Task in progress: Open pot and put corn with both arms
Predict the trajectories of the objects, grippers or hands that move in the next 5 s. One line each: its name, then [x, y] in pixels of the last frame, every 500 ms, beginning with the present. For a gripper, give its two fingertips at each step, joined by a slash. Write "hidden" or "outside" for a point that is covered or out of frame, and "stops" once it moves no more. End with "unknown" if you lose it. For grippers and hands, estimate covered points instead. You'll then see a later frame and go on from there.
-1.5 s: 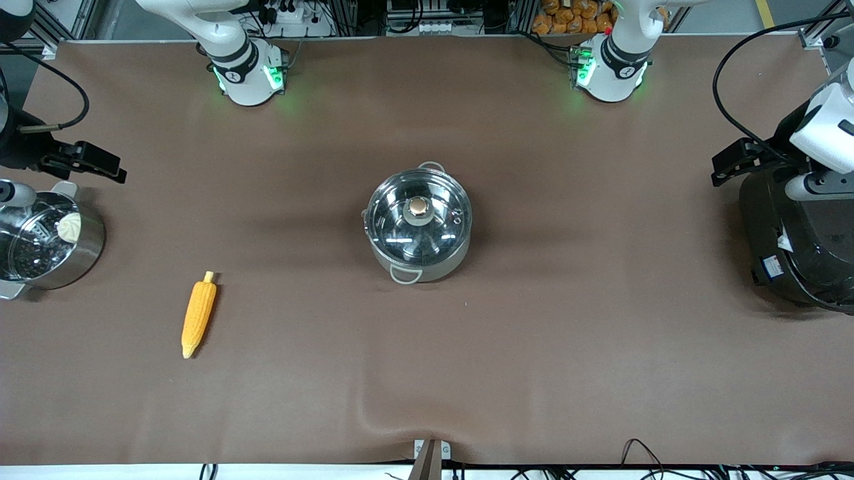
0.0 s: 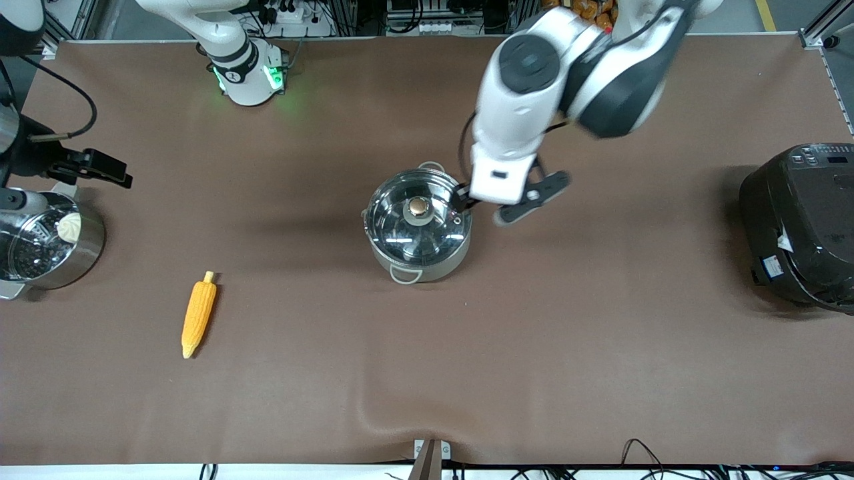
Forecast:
yellow corn cob: [199, 315] [199, 315] [199, 315] [199, 315] [199, 315] [199, 315] [200, 315] [219, 308] [247, 298] [288, 278] [353, 249]
glass pot lid with knob: [419, 216] [419, 216] [419, 216] [419, 216] [419, 216] [417, 217] [425, 216] [474, 228] [541, 248] [585, 262] [586, 258]
robot's left gripper: [464, 213]/[502, 189] [411, 235]/[437, 207] [405, 234]/[431, 205] [403, 230]/[427, 204] [405, 225]/[424, 205] [408, 221]/[422, 206] [409, 216]/[424, 201] [484, 223]/[502, 206] [580, 257]/[598, 241] [583, 266]/[600, 253] [585, 260]/[601, 249]
robot's right gripper: [80, 181]/[130, 183] [110, 228]/[156, 228] [138, 279]/[181, 279] [149, 313]/[188, 313] [159, 320]/[197, 320] [173, 312]/[208, 312] [184, 307]/[214, 308] [194, 306]/[210, 305] [215, 298]/[230, 295] [281, 272]/[296, 268] [346, 239]/[361, 231]

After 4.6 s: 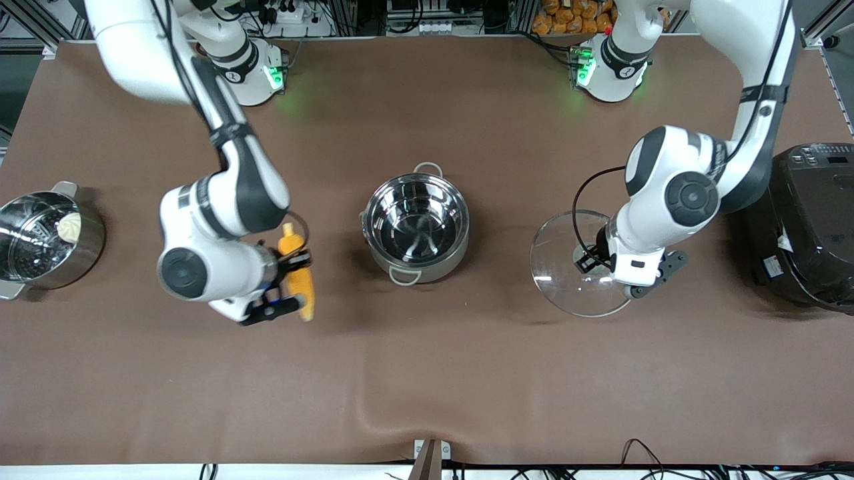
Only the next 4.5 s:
yellow corn cob: [298, 272] [361, 247] [403, 235] [418, 229] [421, 227] [418, 225] stops
robot's left gripper: [582, 265]/[599, 253] [584, 260]/[599, 249] [587, 259]/[602, 248] [585, 261]/[607, 246] [604, 272]/[633, 250] [666, 258]/[706, 242] [685, 214]/[732, 201] [672, 202]/[723, 195] [700, 203]/[754, 196] [702, 202]/[756, 195]
robot's right gripper: [290, 267]/[305, 262] [354, 236]/[368, 227] [391, 219]/[404, 209] [400, 218]/[413, 209] [401, 219]/[424, 203] [374, 232]/[408, 213] [254, 263]/[296, 251] [152, 241]/[199, 233] [54, 188]/[107, 185] [32, 172]/[86, 171]

